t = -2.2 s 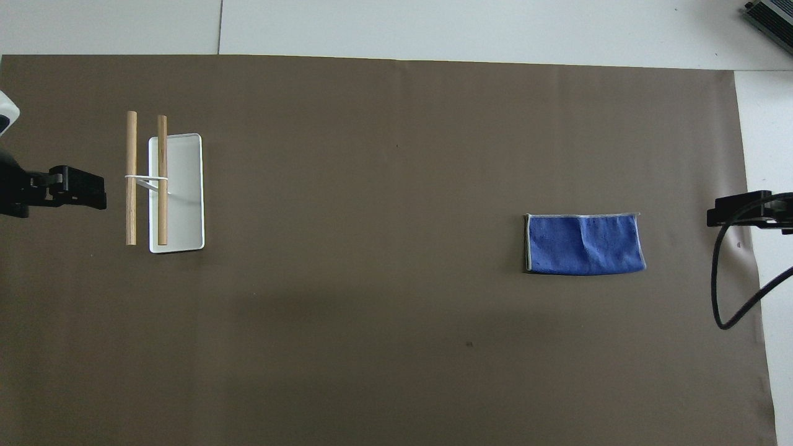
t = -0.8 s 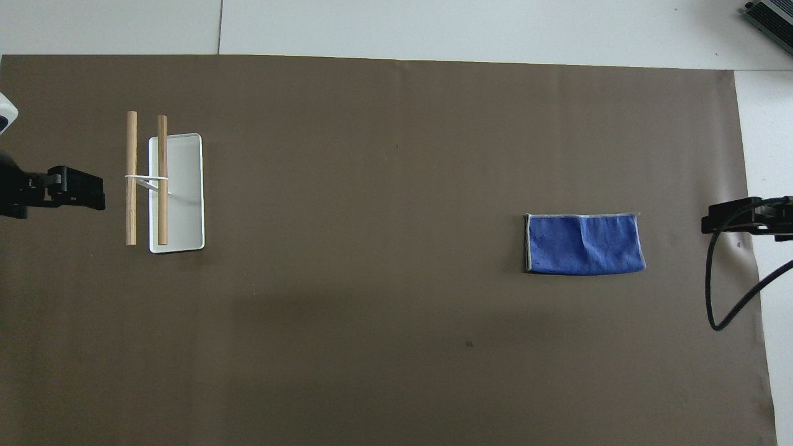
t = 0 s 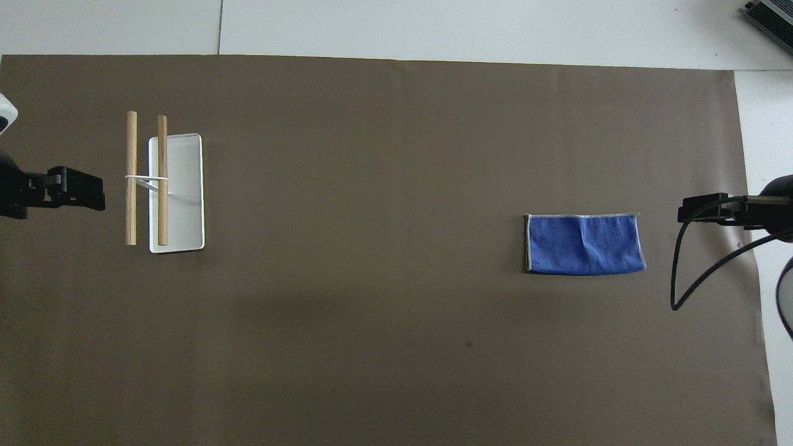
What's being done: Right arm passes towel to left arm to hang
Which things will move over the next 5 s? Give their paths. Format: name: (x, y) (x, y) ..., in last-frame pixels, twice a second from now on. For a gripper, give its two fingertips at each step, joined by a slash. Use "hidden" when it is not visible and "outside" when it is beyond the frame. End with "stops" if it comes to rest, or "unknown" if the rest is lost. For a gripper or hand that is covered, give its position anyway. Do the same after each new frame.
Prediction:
blue towel: (585, 244) (585, 244) (585, 244) (585, 244) (585, 244) (582, 235) (555, 213) (502, 190) (426, 183) (362, 186) (321, 190)
robot's left gripper: (96, 202)/(23, 210) (95, 202)/(22, 210) (95, 203)/(22, 211) (95, 204)/(22, 213) (96, 205)/(22, 213) (96, 205)/(22, 213) (96, 205)/(24, 219) (99, 195)/(31, 216) (131, 196)/(79, 225) (148, 188)/(116, 233) (197, 181)/(178, 232)
robot's right gripper: (743, 221)/(680, 215) (657, 217)/(608, 219) (619, 222)/(575, 226) (608, 235)/(567, 242) (608, 242)/(569, 247) (590, 239)/(584, 240) (571, 216)/(569, 216) (518, 192)/(517, 192) (427, 181)/(426, 180) (375, 180)/(374, 178) (333, 185)/(333, 183)

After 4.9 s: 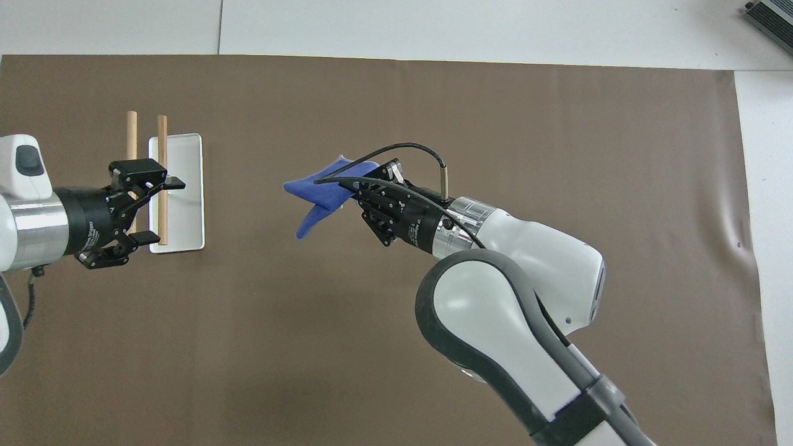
blue towel: (328, 190) (302, 190) (285, 204) (285, 204) (285, 203) (285, 202) (287, 200) (287, 198) (289, 203) (286, 209) (260, 201)
robot's left gripper: (179, 183)/(157, 233) (214, 169)/(203, 224) (243, 153)/(239, 208) (254, 151)/(250, 205) (269, 157)/(265, 206) (270, 161)/(267, 199) (271, 170)/(268, 189) (269, 179)/(269, 180) (267, 178)/(267, 179) (266, 178)/(266, 179) (247, 172)/(247, 173)
robot's right gripper: (341, 186)/(341, 184) (321, 182)/(321, 179) (300, 198)/(300, 196) (300, 197)/(300, 195) (301, 197)/(301, 194) (301, 196)/(301, 194) (302, 196)/(302, 194) (302, 196)/(302, 194) (303, 201)/(302, 188) (365, 197)/(347, 159) (450, 160)/(422, 136)

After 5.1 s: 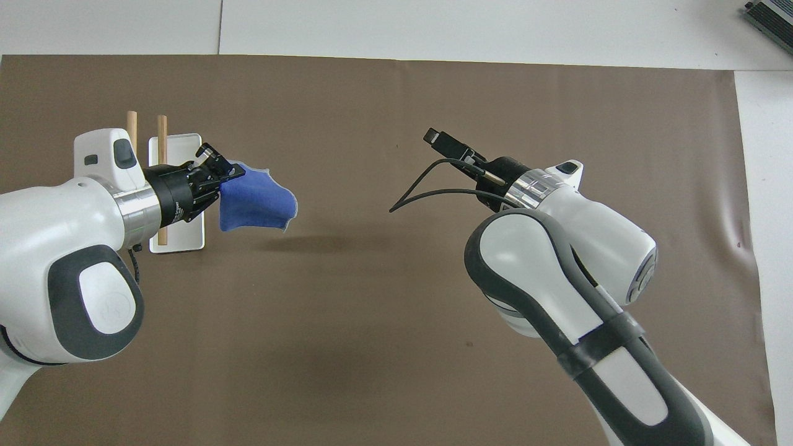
blue towel: (256, 199) (194, 189) (168, 185) (149, 183) (137, 182) (137, 186) (140, 187) (143, 188) (147, 188) (156, 187) (157, 187)
robot's left gripper: (237, 169)/(237, 170) (173, 158)/(173, 159) (129, 156)/(129, 157) (105, 160)/(105, 161) (72, 164)/(72, 166) (73, 178)/(73, 179) (76, 186)/(76, 187) (86, 194)/(86, 195) (88, 181)/(87, 207) (84, 170)/(82, 216) (88, 168)/(58, 208)
robot's right gripper: (457, 156)/(428, 135) (513, 151)/(473, 154) (576, 154)/(531, 171) (614, 156)/(559, 162) (684, 159)/(621, 158) (779, 189)/(710, 178) (783, 221)/(714, 204) (763, 223)/(697, 206) stops

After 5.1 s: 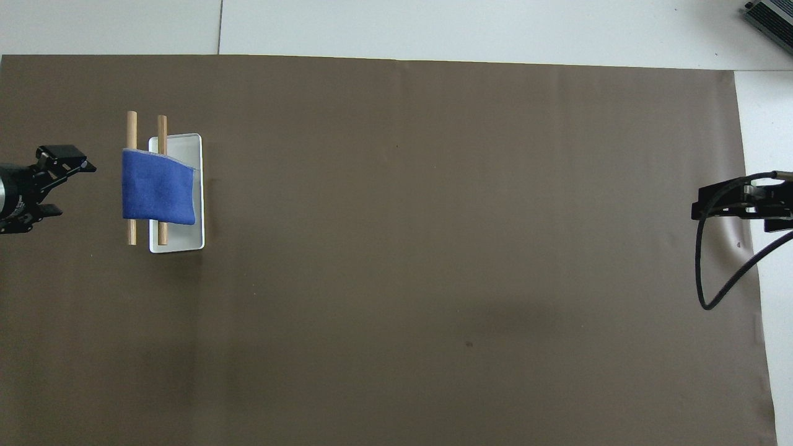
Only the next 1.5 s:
robot's left gripper: (88, 167)/(56, 207) (81, 190)/(29, 212) (79, 203)/(17, 217) (71, 210)/(3, 218)

